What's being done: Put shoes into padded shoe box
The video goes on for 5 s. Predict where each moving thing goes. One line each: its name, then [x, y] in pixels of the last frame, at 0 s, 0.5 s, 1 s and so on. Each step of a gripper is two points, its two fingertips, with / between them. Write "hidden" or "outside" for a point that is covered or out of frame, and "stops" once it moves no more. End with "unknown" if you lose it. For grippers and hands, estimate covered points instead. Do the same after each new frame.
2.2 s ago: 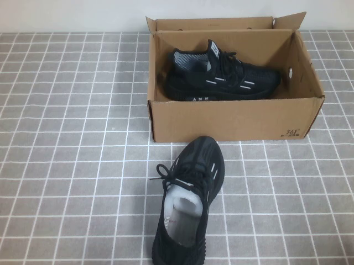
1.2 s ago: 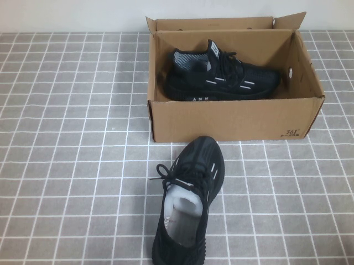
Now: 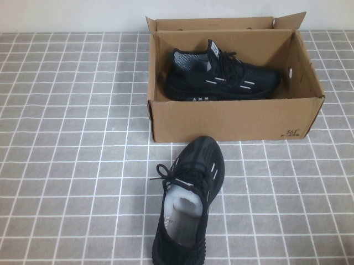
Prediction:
robot's left gripper: outside outside outside outside [24, 149]/[24, 149] [119, 153]/[119, 153] [192, 166]/[192, 167] [189, 155]/[190, 192] [188, 152]/[189, 186] [188, 172]/[188, 176] [194, 168]/[194, 168]

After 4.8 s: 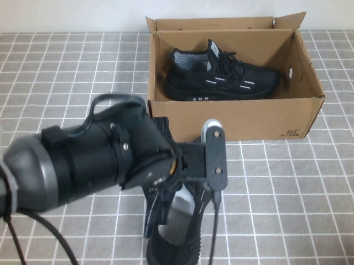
black sneaker with white stripes: [185, 202] [200, 184] [222, 124] [223, 63] [227, 48] [231, 57] [235, 66] [233, 71] [233, 69] [234, 68] [233, 72]
robot's left gripper: [182, 176]/[182, 177] [217, 142]/[217, 143] [221, 63]/[222, 63] [226, 17]/[226, 17] [234, 4]/[235, 3] [241, 18]/[241, 18] [248, 31]/[248, 30] [249, 37]/[249, 37] [250, 32]/[250, 32] [251, 30]/[251, 30] [252, 36]/[252, 36]

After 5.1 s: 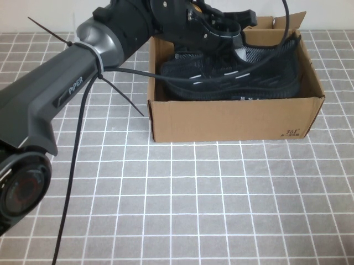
black sneaker with white stripes: [233, 73] [240, 69] [247, 65] [246, 66] [242, 69] [237, 78] [235, 86] [242, 87] [237, 90] [227, 91] [224, 95]
robot's left gripper: [253, 38]/[253, 38] [274, 28]/[274, 28] [277, 34]/[277, 34] [264, 32]/[265, 32] [261, 32]/[261, 32] [257, 48]/[257, 48] [260, 56]/[261, 56] [269, 55]/[270, 55] [262, 63]/[262, 63] [250, 66]/[250, 66] [243, 72]/[244, 71]

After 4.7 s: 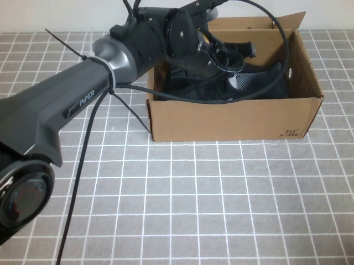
robot's left gripper: [246, 69]/[246, 69] [237, 74]/[250, 71] [224, 49]/[227, 49] [192, 8]/[193, 8] [135, 73]/[135, 73] [78, 172]/[78, 172] [14, 184]/[14, 184] [14, 151]/[14, 151] outside outside outside

